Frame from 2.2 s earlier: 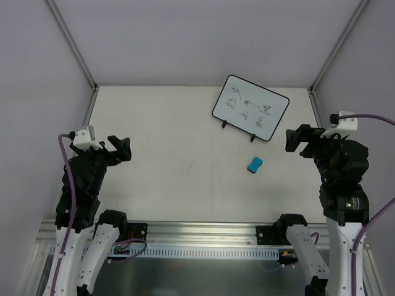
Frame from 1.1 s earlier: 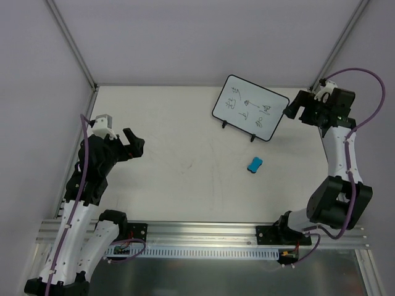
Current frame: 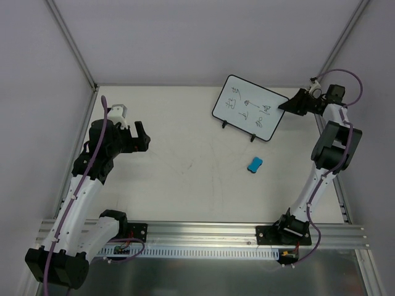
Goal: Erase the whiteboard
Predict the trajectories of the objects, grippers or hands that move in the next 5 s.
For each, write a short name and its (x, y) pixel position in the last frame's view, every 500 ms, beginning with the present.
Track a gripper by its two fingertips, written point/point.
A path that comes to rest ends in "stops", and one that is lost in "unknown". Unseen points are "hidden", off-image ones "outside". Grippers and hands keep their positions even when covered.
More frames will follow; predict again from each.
black-framed whiteboard: (251, 108) (250, 107) (251, 106) (257, 95) (259, 94) (261, 97) (265, 98) (266, 99) (265, 101) (254, 111) (230, 130)
blue eraser: (255, 165) (255, 165) (255, 165) (255, 165) (255, 165) (255, 165) (255, 165) (255, 165) hidden hidden (188, 159)
robot's left gripper: (128, 138)/(149, 138) (128, 138)/(150, 138) (129, 138)/(150, 138) (128, 139)/(150, 140) (164, 128)/(184, 133) (235, 139)/(255, 149) (251, 158)/(265, 166) (249, 162)/(261, 169) (252, 162)/(258, 167) (247, 164)/(252, 167) (194, 159)/(199, 161)
robot's right gripper: (279, 107)/(283, 109) (276, 105)/(276, 105) (276, 103)/(276, 103) (283, 91)/(283, 91) (285, 94)/(285, 94) (284, 103)/(284, 103) (289, 106)/(289, 106) (289, 106)/(289, 106) (288, 106)/(288, 106) (281, 111)/(281, 111) (247, 134)/(247, 134)

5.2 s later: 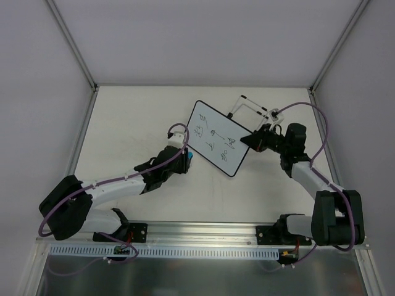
black-framed whiteboard: (219, 138) (215, 142) (211, 144) (211, 144) (211, 145) (211, 146) (212, 144) (213, 142) (213, 141) (215, 138) (215, 137)
blue eraser: (188, 159) (205, 148) (225, 141) (222, 142) (225, 143) (215, 141) (198, 136) (208, 143) (209, 151) (201, 145) (216, 148)
robot's left gripper: (184, 159)/(189, 160) (206, 136)/(212, 137) (222, 142)/(227, 145) (215, 140)/(220, 142) (199, 131)/(204, 132) (224, 145)/(229, 146) (190, 135)/(195, 135) (224, 148)/(229, 150) (193, 150)/(198, 150) (196, 145)/(201, 146) (228, 160)/(232, 162)
robot's right gripper: (241, 138)/(241, 138) (236, 141)/(236, 141) (235, 142)/(235, 142) (235, 141)/(235, 141) (234, 143)/(234, 143) (235, 142)/(235, 142) (235, 142)/(235, 142) (237, 139)/(237, 139) (235, 140)/(235, 140) (237, 137)/(237, 137) (237, 136)/(237, 136)

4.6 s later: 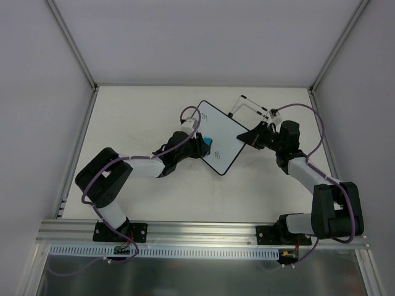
black-framed whiteboard: (215, 138) (215, 137) (215, 137) (214, 138) (213, 141) (212, 145) (210, 149) (211, 148) (217, 142) (214, 142) (210, 143)
blue eraser: (206, 146) (216, 148) (219, 148) (220, 145) (213, 135) (206, 125) (194, 132) (189, 138) (213, 142) (195, 142) (176, 142)
robot's left gripper: (205, 147)/(210, 147) (222, 158)/(226, 160) (201, 148)/(206, 149) (216, 142)/(221, 143) (190, 122)/(194, 121) (196, 125)/(201, 126) (196, 131)/(201, 131) (185, 140)/(190, 139) (212, 144)/(217, 144) (175, 145)/(179, 144) (167, 143)/(172, 142)
robot's right gripper: (237, 136)/(237, 136) (236, 136)/(236, 136) (237, 136)/(237, 136) (236, 138)/(236, 138) (235, 142)/(235, 142) (235, 144)/(235, 144) (235, 145)/(235, 145) (235, 146)/(235, 146) (238, 141)/(238, 141) (236, 142)/(236, 142) (233, 141)/(234, 141)

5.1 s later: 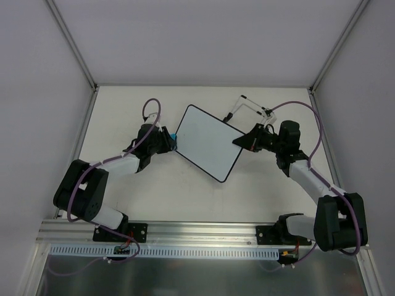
black-framed whiteboard: (210, 143) (214, 141) (215, 140) (215, 139) (207, 146) (208, 139) (222, 120) (251, 95) (257, 99) (259, 102) (258, 103)
blue eraser: (172, 142) (180, 139) (191, 136) (207, 132) (195, 134) (157, 145) (151, 158) stops
robot's left gripper: (170, 143)/(175, 142) (180, 142)/(184, 141) (187, 134)/(191, 134) (203, 127)/(208, 128) (194, 134)/(199, 134) (147, 150)/(153, 149) (148, 158)/(154, 156) (137, 141)/(158, 135) (116, 157)/(138, 151) (113, 159)/(135, 154) (113, 160)/(136, 154)
robot's right gripper: (233, 141)/(233, 141) (235, 140)/(235, 140) (236, 138)/(236, 138) (237, 138)/(237, 138) (232, 143)/(232, 143) (231, 140)/(231, 140) (243, 115)/(243, 115) (276, 98)/(276, 98) (285, 100)/(285, 100) (283, 104)/(283, 104) (283, 104)/(283, 104)

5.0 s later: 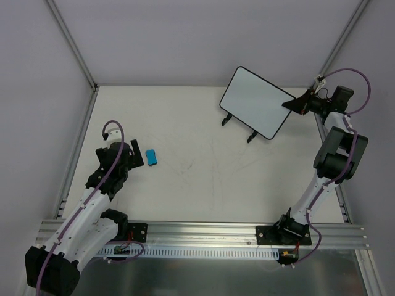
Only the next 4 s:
black-framed whiteboard: (258, 103) (255, 104) (254, 108) (252, 111) stops
robot's left gripper: (113, 160)/(136, 154) (114, 159)/(136, 154) (113, 159)/(136, 153) (113, 158)/(136, 152) (113, 157)/(136, 152) (107, 139)/(131, 134) (73, 114)/(104, 108) (62, 116)/(95, 110) (63, 118)/(96, 113)
robot's right gripper: (283, 104)/(283, 104) (281, 104)/(281, 104) (278, 110)/(278, 110) (276, 112)/(278, 111) (284, 118)/(290, 120) (311, 99)/(331, 103) (321, 87)/(352, 87) (314, 107)/(349, 106) (312, 107)/(346, 106)

